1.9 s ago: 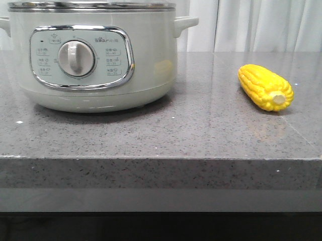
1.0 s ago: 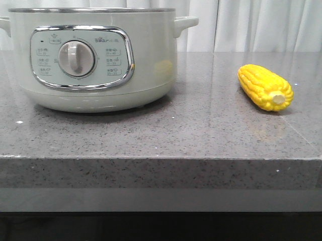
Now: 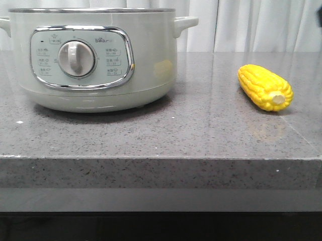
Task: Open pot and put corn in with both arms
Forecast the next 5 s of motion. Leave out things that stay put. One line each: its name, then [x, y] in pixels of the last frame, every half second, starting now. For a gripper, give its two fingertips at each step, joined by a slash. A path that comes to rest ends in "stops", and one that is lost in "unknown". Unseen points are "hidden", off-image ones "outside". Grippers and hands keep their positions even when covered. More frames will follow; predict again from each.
yellow corn cob: [265, 88] [267, 88] [265, 69] [221, 2] [120, 1] hidden hidden hidden hidden hidden hidden
robot's right gripper: outside [261, 66]/[292, 72] [258, 77]/[280, 82] outside outside [99, 2]/[129, 10] outside outside outside outside outside

